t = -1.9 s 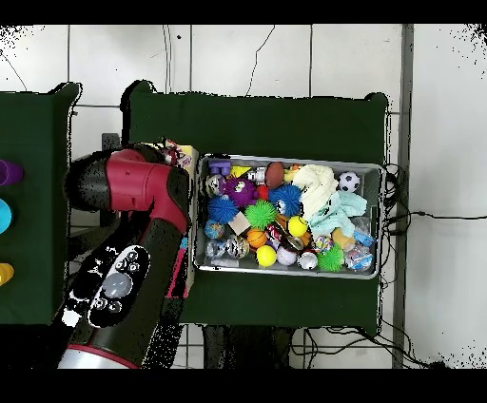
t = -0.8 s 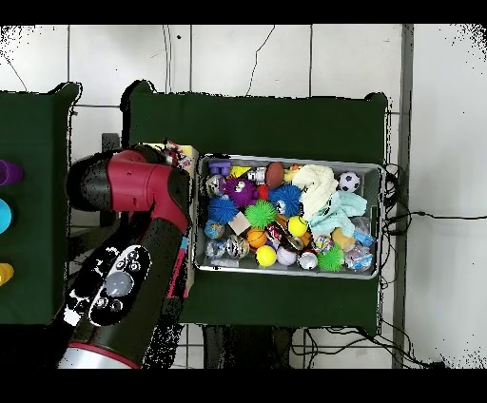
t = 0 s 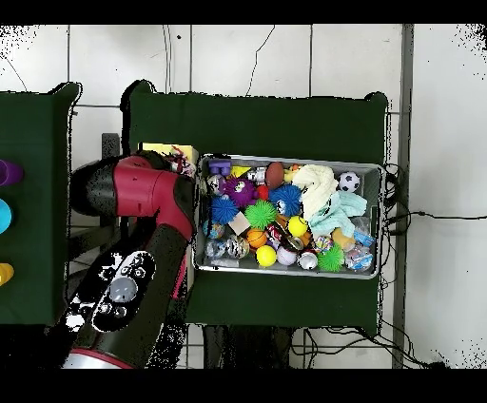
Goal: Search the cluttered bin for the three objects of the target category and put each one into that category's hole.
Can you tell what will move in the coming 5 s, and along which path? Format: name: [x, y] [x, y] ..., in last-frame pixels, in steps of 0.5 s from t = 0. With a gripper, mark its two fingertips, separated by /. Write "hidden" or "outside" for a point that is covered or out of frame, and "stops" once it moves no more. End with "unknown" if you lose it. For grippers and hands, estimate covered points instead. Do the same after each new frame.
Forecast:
crushed pink and white can: [179, 164] [178, 165] [173, 166] [169, 168] [167, 169] [168, 171] stops
gripper: [179, 156]/[179, 156] [178, 157]/[178, 157] [169, 161]/[169, 161] [167, 164]/[167, 164] [167, 164]/[167, 164] [172, 163]/[172, 163] [176, 161]/[177, 161] [172, 161]/[182, 163] [172, 162]/[182, 163] [171, 164]/[182, 166] [170, 165]/[181, 168]

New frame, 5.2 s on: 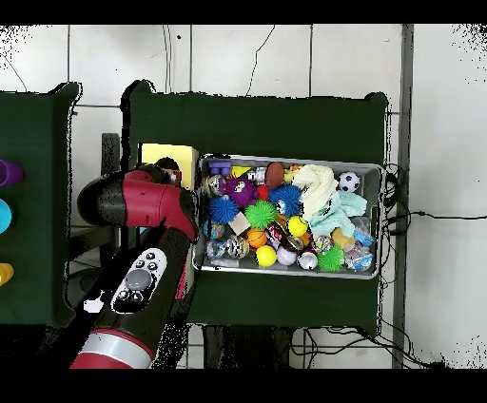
gripper: [169, 165]/[181, 168] [168, 166]/[179, 168] [167, 166]/[178, 168] [164, 168]/[176, 171] [158, 170]/[173, 174] [164, 160]/[181, 165] [186, 158]/[202, 164] [199, 167]/[214, 173] [202, 169]/[218, 174] [215, 168]/[231, 173] [233, 167]/[249, 173]

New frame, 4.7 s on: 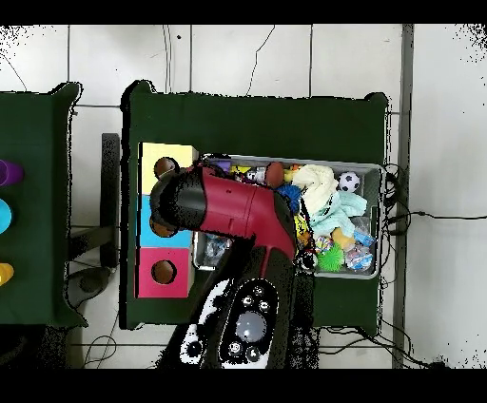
gripper: [222, 168]/[238, 173] [241, 167]/[257, 173] [252, 164]/[268, 169] [257, 164]/[274, 169] [261, 166]/[277, 171] [276, 164]/[293, 168] [293, 168]/[309, 173] [298, 181]/[314, 185] [293, 186]/[309, 190] [298, 188]/[314, 191] [304, 186]/[319, 190]

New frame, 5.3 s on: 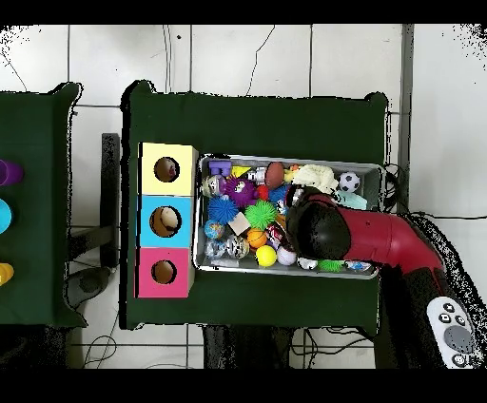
gripper: [302, 186]/[318, 190] [304, 190]/[320, 193] [309, 190]/[325, 193] [311, 193]/[326, 195] [304, 197]/[319, 198] [302, 211]/[317, 213] [304, 220]/[319, 222] [298, 218]/[313, 219] [299, 220]/[314, 221] [312, 218]/[326, 220] [307, 216]/[321, 217]

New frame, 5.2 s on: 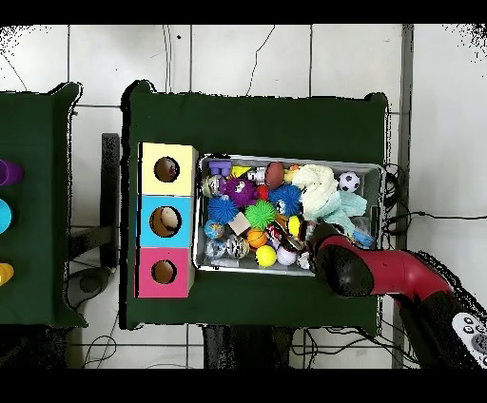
gripper: [305, 216]/[319, 217] [313, 222]/[328, 223] [319, 228]/[334, 229] [311, 231]/[326, 231] [307, 235]/[322, 234] [311, 241]/[325, 241] [315, 248]/[329, 247] [299, 246]/[313, 244] [295, 242]/[309, 241] [306, 245]/[319, 244] [304, 245]/[317, 244]

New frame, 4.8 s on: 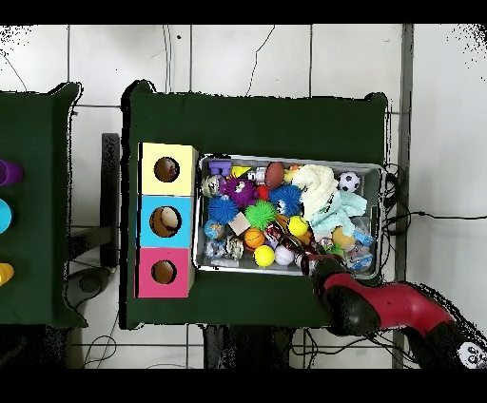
gripper: [304, 245]/[317, 245] [305, 244]/[318, 244] [311, 239]/[325, 238] [311, 234]/[325, 233] [298, 237]/[312, 235] [310, 241]/[323, 241] [318, 241]/[331, 241] [301, 241]/[314, 239] [297, 244]/[310, 242] [310, 241]/[324, 240] [315, 237]/[329, 236]

